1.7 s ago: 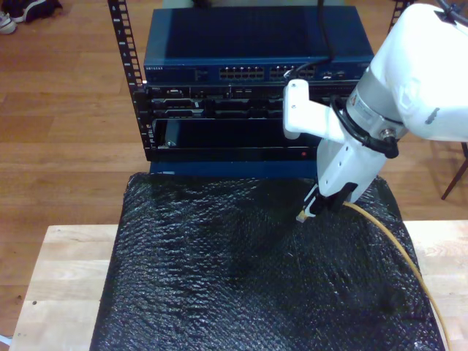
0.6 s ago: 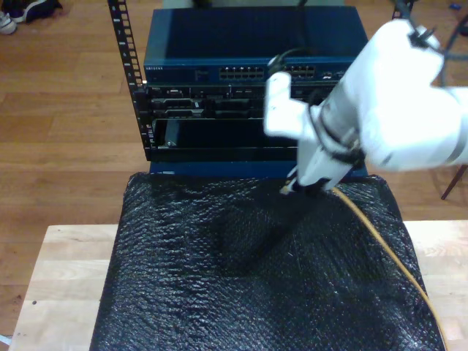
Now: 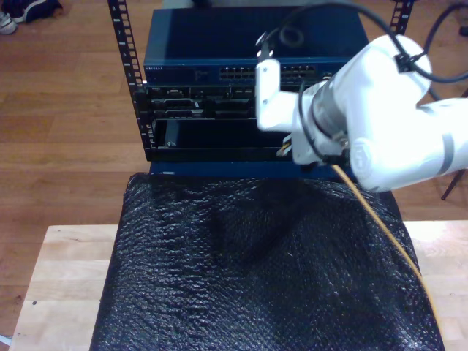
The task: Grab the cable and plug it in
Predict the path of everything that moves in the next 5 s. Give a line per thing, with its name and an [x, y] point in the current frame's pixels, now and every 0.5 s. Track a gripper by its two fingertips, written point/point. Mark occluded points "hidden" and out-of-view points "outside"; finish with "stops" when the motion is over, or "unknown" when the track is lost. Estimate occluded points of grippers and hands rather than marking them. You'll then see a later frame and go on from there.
yellow ethernet cable: [379, 222] [382, 212] [385, 203] [385, 197] [384, 193] [383, 189] [386, 187] [391, 186] [393, 189] stops
robot's right gripper: [296, 148]/[296, 143] [317, 133]/[317, 127] [316, 116]/[316, 110] [311, 113]/[311, 107] [300, 105]/[300, 100] [295, 95]/[294, 90] [298, 84]/[298, 79] [320, 78]/[320, 73] [324, 80]/[325, 75] [329, 85]/[330, 80] [337, 83]/[338, 78]

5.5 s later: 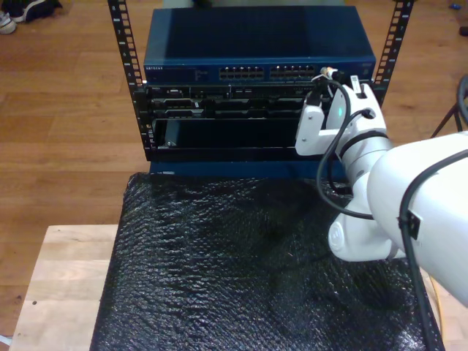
yellow ethernet cable: [393, 192] [393, 193] [390, 196] [385, 196] [381, 196] [379, 192] stops
robot's right gripper: [336, 82]/[337, 77] [335, 83]/[336, 79] [335, 86]/[336, 82] [326, 86]/[327, 82] [317, 87]/[318, 84] [314, 84]/[315, 80] [313, 86]/[314, 82] [315, 86]/[316, 83] [316, 86]/[317, 82] [317, 85]/[318, 82] [315, 82]/[316, 78]

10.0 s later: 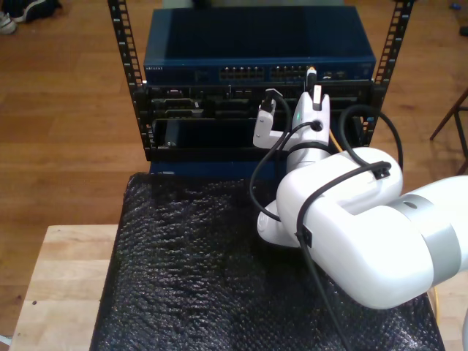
robot's right gripper: [312, 82]/[313, 78] [313, 81]/[314, 77] [312, 77]/[313, 73] [298, 88]/[301, 76] [303, 82]/[307, 65] [336, 82]/[340, 59] [376, 94]/[376, 64] [467, 141]/[453, 105] outside outside outside

